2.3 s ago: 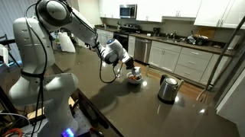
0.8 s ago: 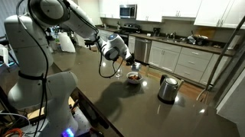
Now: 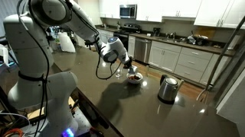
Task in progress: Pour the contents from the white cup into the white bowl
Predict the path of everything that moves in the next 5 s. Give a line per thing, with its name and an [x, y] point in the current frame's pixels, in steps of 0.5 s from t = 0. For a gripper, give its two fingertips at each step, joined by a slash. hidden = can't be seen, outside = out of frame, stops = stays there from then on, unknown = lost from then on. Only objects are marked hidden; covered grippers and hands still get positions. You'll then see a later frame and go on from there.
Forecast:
white cup: [133, 70] [133, 70] [134, 70] [136, 67] [137, 64] [138, 62] [136, 65] [134, 68] [133, 68] [133, 65] [134, 63]
gripper: [131, 68]/[131, 67] [131, 68]/[131, 67] [132, 68]/[132, 67] [133, 66]/[133, 65] [134, 62]/[135, 61] [135, 61]/[135, 59] [133, 63]/[133, 62] [131, 67]/[131, 66] [130, 67]/[130, 65] [130, 63]/[130, 62] [131, 61]/[131, 60]

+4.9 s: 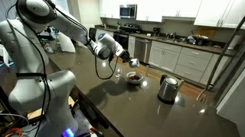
white cup: [134, 63] [135, 62] [136, 61] [135, 64] [134, 67] [134, 67] [131, 65] [130, 66] [130, 65] stops
gripper: [131, 62]/[131, 61] [132, 60]/[132, 59] [133, 60]/[133, 59] [132, 63]/[132, 62] [131, 66]/[131, 65] [130, 66]/[131, 64] [129, 63]/[129, 62] [127, 65]/[128, 64] stops

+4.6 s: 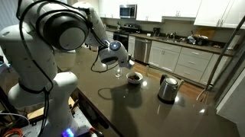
white cup: [130, 64] [129, 64] [129, 63] [128, 63] [128, 64] [127, 65] [122, 66] [118, 67] [114, 68] [112, 69] hidden
gripper: [128, 64]/[128, 63] [127, 64]/[128, 63] [127, 63]/[128, 62] [127, 62]/[128, 61] [127, 64]/[128, 63] [126, 65]/[127, 64] [121, 66]/[122, 65] [117, 66]/[118, 65] [114, 67]/[116, 66] [112, 69]/[114, 68] [110, 72]/[111, 71]

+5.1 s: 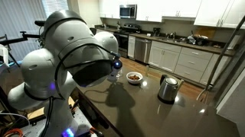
gripper: [110, 73]/[111, 72] [110, 73]/[111, 72] [109, 73]/[110, 73] [106, 74]/[107, 73] [105, 74]/[106, 74] [105, 75]/[107, 74] [106, 75]/[107, 75] [106, 76]/[108, 75] [107, 76]/[108, 75] [106, 76]/[109, 75] [105, 77]/[110, 75]

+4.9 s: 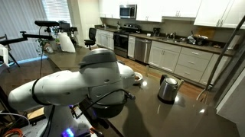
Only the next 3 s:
gripper: [105, 77]/[110, 75] [106, 77]/[112, 74] [107, 77]/[113, 74] [110, 78]/[116, 74] [113, 77]/[118, 73] [116, 77]/[121, 72] [117, 77]/[122, 71]

